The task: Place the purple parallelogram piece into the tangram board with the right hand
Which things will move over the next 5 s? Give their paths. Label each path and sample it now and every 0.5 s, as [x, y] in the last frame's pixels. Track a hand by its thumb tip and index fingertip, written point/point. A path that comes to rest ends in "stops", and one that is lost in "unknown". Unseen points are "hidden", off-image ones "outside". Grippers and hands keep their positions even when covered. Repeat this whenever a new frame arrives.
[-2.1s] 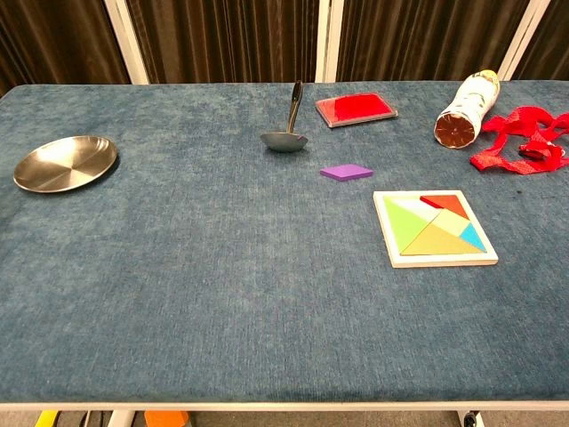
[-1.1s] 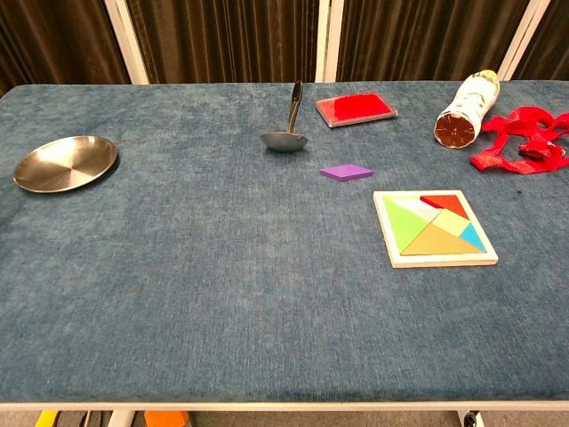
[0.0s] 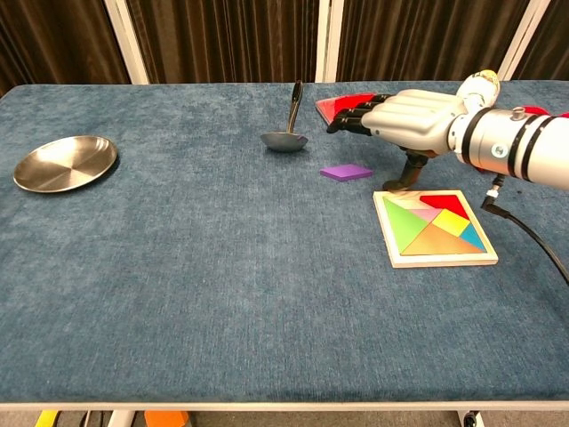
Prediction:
purple parallelogram piece: [347, 172] [347, 172] [347, 172] [349, 173] [349, 173] [358, 166] [391, 156] [424, 166] [430, 186] [421, 195] [411, 198]
five-fingered robot hand: [385, 187]/[329, 131] [373, 181]/[335, 148] [365, 184]/[336, 160] [362, 183]/[341, 165] [360, 181]/[342, 165] [369, 173]/[351, 157] [402, 164]/[385, 147] [437, 176]/[420, 157] [443, 195]/[427, 177] [435, 203]/[419, 186] [426, 205]/[410, 188]

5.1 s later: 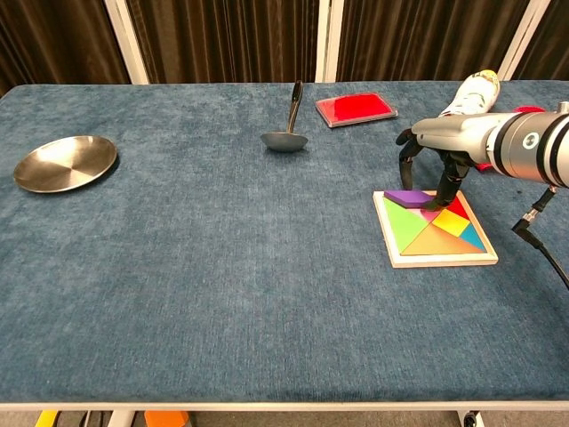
five-fingered robot hand: [424, 206]/[408, 189] [419, 202]/[401, 186] [422, 193]/[399, 174] [419, 186]/[396, 179] [417, 181]/[394, 187] [424, 181]/[404, 191] [419, 178]/[398, 191] [413, 187]/[394, 202] [422, 178]/[402, 193] [435, 165]/[414, 178] [473, 176]/[452, 190]

